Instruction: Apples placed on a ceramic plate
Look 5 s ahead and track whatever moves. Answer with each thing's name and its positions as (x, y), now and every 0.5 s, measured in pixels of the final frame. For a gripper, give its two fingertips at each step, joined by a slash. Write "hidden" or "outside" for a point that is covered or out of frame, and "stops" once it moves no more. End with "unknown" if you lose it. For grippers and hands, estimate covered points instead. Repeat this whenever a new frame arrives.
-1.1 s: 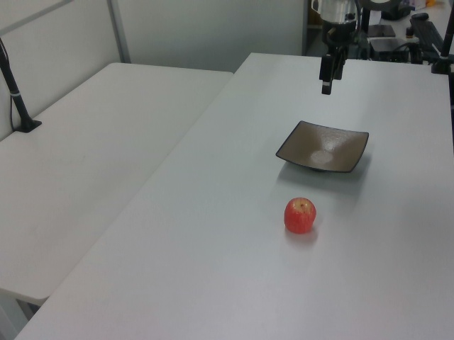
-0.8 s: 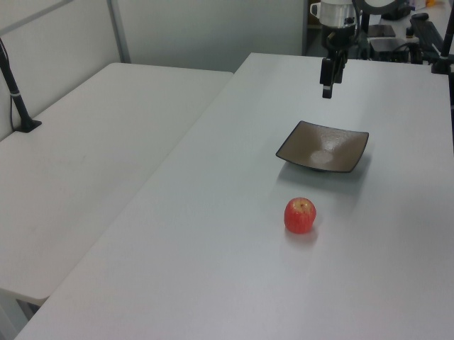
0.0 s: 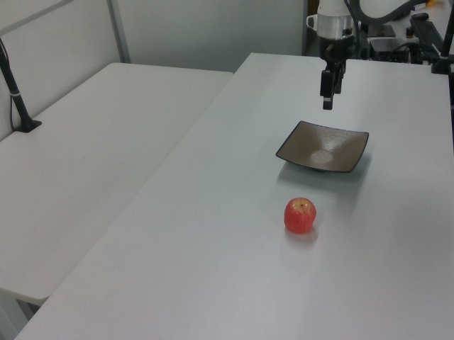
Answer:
red apple: (300, 215) (300, 215) (300, 215) (299, 214) (295, 207) (288, 164) (311, 135) (319, 140) (322, 146) (326, 147) (326, 147)
black robot gripper: (328, 108)/(337, 93) (313, 148)/(321, 129) (298, 196)/(304, 174) (294, 218)/(300, 197) (290, 211)/(296, 195) (281, 167)/(291, 152) (305, 138)/(313, 126) (313, 143)/(319, 131) (316, 151)/(321, 137) (312, 144)/(321, 125) (311, 125)/(322, 105)

